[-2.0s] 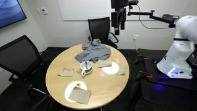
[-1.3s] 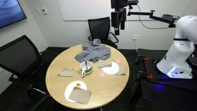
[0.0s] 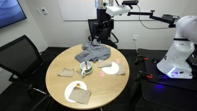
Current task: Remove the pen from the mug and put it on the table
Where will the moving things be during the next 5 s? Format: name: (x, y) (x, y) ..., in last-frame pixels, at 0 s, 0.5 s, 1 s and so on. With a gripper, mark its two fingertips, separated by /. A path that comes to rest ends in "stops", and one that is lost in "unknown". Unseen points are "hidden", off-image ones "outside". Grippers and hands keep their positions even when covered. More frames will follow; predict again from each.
gripper: (108, 37)/(98, 41) (98, 40)/(88, 44) (94, 45)/(84, 48) (94, 50)/(84, 54) (95, 54)/(86, 58) (95, 58)/(86, 61) (93, 60)/(84, 62) (92, 60)/(84, 63) (91, 60)/(83, 63) (89, 62)/(83, 64) (88, 63)/(83, 65)

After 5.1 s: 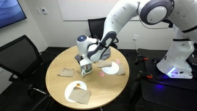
orange and black pen: (86, 65) (86, 65) (86, 65) (84, 64) (84, 61) (85, 62) (92, 67) (99, 71) (104, 73) (104, 77) (105, 80)
gripper: (88, 63)/(83, 65) (87, 64)/(83, 66) (85, 65)/(84, 65) (83, 62)/(82, 63) (83, 57)/(81, 58) (84, 59)/(83, 60) (89, 65)/(88, 66) (96, 69)/(96, 71) (102, 72)/(101, 73) (104, 77)/(104, 78) (103, 80)/(103, 81)

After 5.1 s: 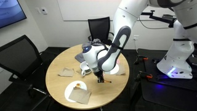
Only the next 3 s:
gripper: (103, 81)/(103, 82) (102, 82)/(102, 84) (100, 79)/(100, 86) (98, 73)/(97, 82) (99, 66)/(97, 74) (100, 61)/(98, 70) (100, 61)/(98, 70)

